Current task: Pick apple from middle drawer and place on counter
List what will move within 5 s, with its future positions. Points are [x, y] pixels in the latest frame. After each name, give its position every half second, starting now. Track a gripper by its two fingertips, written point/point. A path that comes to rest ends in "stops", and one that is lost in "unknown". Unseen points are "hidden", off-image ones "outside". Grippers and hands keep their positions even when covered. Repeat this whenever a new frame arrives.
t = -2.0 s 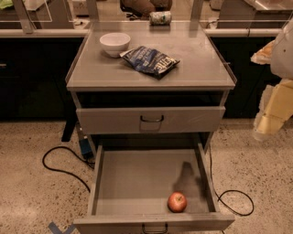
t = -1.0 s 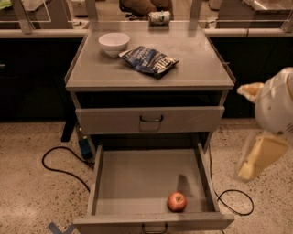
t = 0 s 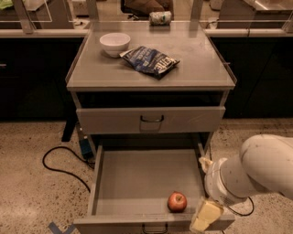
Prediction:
robot gripper: [195, 230]/[200, 159] [192, 221]/[200, 154] [191, 194]/[206, 136] [191, 194]/[206, 135] [185, 195]/[194, 139] [174, 197]/[179, 148] [172, 200]/[177, 151] [169, 208]/[177, 163] [168, 218]/[176, 177] [169, 213]/[180, 174] [171, 209]/[184, 172]

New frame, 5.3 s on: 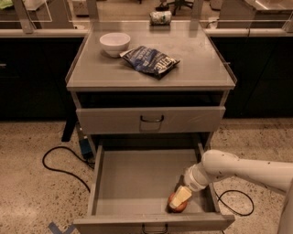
red apple: [177, 202] [177, 202] [177, 202] [177, 202] [177, 202] [177, 202] [177, 202] [165, 205] [150, 202] [145, 202] [148, 202]
robot gripper: [172, 206]/[187, 170] [170, 211]/[186, 173] [169, 212]/[186, 176] [169, 213]/[186, 178] [169, 214]/[184, 182] [169, 215]/[184, 184] [168, 215]/[182, 186] [168, 214]/[179, 191] [170, 200]/[169, 194] [163, 190]/[165, 186] [159, 187]/[161, 183]

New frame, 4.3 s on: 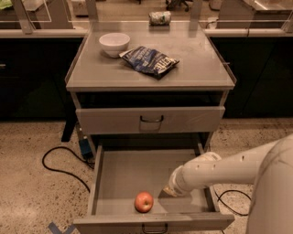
red apple: [144, 202] [147, 202] [151, 202] [146, 201] [141, 200] [140, 201] [140, 200] [141, 199] [141, 199] [141, 199] [141, 196]
robot gripper: [165, 191]/[167, 187] [161, 188]/[163, 184] [157, 185]/[159, 181] [153, 198]/[166, 170] [151, 201]/[170, 159] [149, 200]/[167, 159] [145, 202]/[162, 162] [138, 207]/[153, 166] [135, 211]/[149, 170] [136, 211]/[150, 171] [137, 208]/[149, 174]

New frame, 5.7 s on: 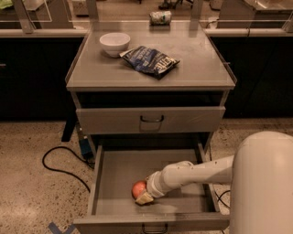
red apple: [141, 191] [140, 191] [139, 189] [139, 191] [140, 201] [144, 203] [155, 196] [169, 188] [172, 187] [168, 186] hidden
robot gripper: [138, 202]/[146, 179] [137, 202]/[145, 179] [136, 200]/[144, 178] [135, 203]/[144, 180] [135, 215]/[144, 190] [139, 219]/[148, 193] [150, 210]/[158, 185] [164, 203]/[173, 178] [168, 203]/[175, 177] [149, 194]/[158, 169] [106, 169]/[116, 149]

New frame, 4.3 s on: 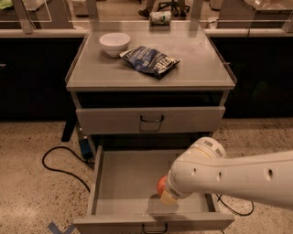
red apple: [168, 186] hidden hidden hidden [96, 116] [109, 83] [112, 76] [118, 75] [131, 78] [140, 77] [146, 62]
robot gripper: [163, 202]/[172, 176] [121, 177]/[130, 155] [78, 153]/[87, 135] [86, 143]/[94, 122] [94, 133]/[100, 109] [107, 100]/[113, 76] [109, 93]/[116, 69] [116, 90]/[122, 67] [129, 91]/[135, 69] [138, 88]/[144, 67] [145, 73]/[151, 52]

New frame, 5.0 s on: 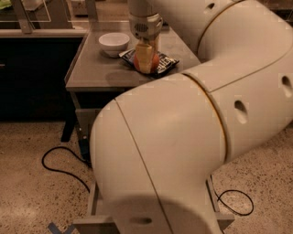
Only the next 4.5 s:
red apple: [146, 62] [162, 48] [171, 43] [178, 44] [189, 47] [190, 62] [190, 64] [190, 64] [190, 64] [195, 72]
robot gripper: [145, 73]/[151, 52] [160, 60]/[166, 40] [168, 55]/[174, 36] [175, 56]/[182, 37] [185, 59]/[192, 39] [187, 72]/[193, 53] [186, 74]/[193, 55] [186, 74]/[193, 55] [186, 74]/[193, 55] [183, 76]/[195, 49]

